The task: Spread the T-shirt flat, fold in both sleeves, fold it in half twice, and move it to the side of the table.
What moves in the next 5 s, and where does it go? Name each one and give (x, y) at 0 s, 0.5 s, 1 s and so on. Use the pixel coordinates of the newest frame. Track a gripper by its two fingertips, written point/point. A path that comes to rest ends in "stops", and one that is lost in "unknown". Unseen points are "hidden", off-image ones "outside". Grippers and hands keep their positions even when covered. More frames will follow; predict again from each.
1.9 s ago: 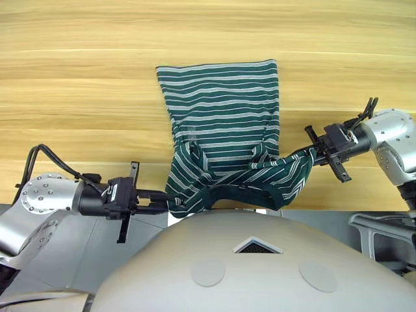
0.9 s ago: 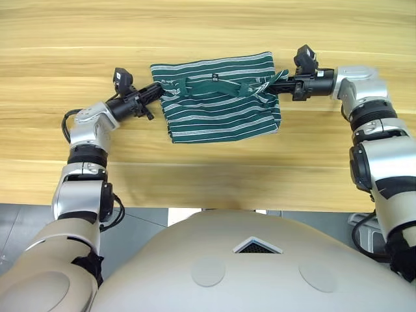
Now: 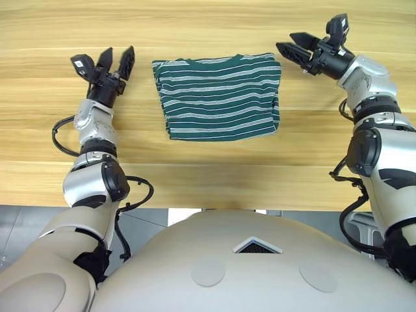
green striped T-shirt: (218, 97) (218, 97) (219, 97) (226, 108) (236, 123) (236, 121) (213, 123) (201, 123) (205, 115) (211, 105) (214, 99)
left gripper: (111, 47)/(132, 45) (73, 44)/(112, 45) (82, 49)/(126, 51) (89, 50)/(136, 52) (90, 44)/(139, 48) (87, 42)/(137, 46) (83, 33)/(136, 39) (80, 27)/(134, 34) (76, 35)/(126, 53) (71, 51)/(114, 86) (103, 87)/(119, 130)
right gripper: (276, 44)/(290, 34) (220, 93)/(228, 78) (215, 97)/(220, 89) (224, 113)/(226, 109) (240, 117)/(241, 114) (234, 100)/(236, 97) (202, 114)/(203, 111) (191, 105)/(192, 102) (220, 95)/(222, 90) (258, 92)/(262, 84) (274, 146)/(275, 130)

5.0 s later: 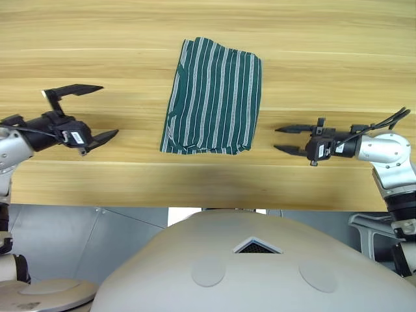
green striped T-shirt: (214, 99) (214, 99) (214, 99) (213, 104) (221, 119) (231, 136) (233, 129) (231, 127) (230, 125) (229, 123) (228, 120)
left gripper: (103, 87)/(119, 130) (152, 103)/(148, 137) (185, 105)/(176, 136) (194, 130)/(189, 141) (191, 145)/(190, 151) (187, 156)/(188, 161) (192, 120)/(193, 125) (196, 112)/(196, 117) (158, 87)/(167, 91) (109, 55)/(131, 59) (61, 24)/(95, 27)
right gripper: (274, 146)/(275, 130) (252, 137)/(251, 116) (243, 133)/(238, 110) (241, 128)/(237, 119) (253, 143)/(251, 137) (270, 162)/(268, 157) (266, 144)/(268, 139) (263, 133)/(265, 130) (261, 117)/(264, 105) (258, 98)/(264, 75) (256, 80)/(263, 45)

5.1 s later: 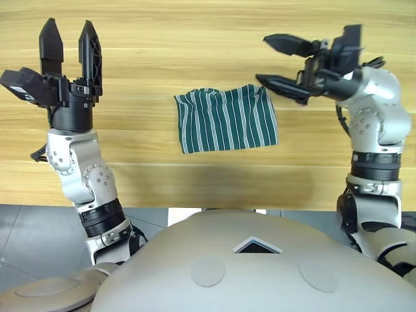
green striped T-shirt: (228, 120) (228, 120) (228, 117) (237, 107) (238, 104) (254, 97) (290, 82) (358, 85) (371, 84) stops
left gripper: (51, 18)/(88, 20) (57, 25)/(96, 27) (64, 31)/(103, 34) (61, 33)/(100, 36) (63, 32)/(103, 36) (62, 32)/(103, 37) (56, 35)/(98, 39) (50, 35)/(93, 40) (46, 36)/(90, 40) (50, 37)/(94, 39) (55, 37)/(98, 38)
right gripper: (255, 76)/(263, 39) (223, 104)/(223, 96) (228, 97)/(229, 95) (237, 88)/(239, 86) (233, 94)/(234, 86) (244, 91)/(247, 81) (279, 73)/(285, 66) (349, 78)/(356, 71) (398, 38)/(407, 29) (401, 15)/(414, 9) (395, 3)/(411, 0)

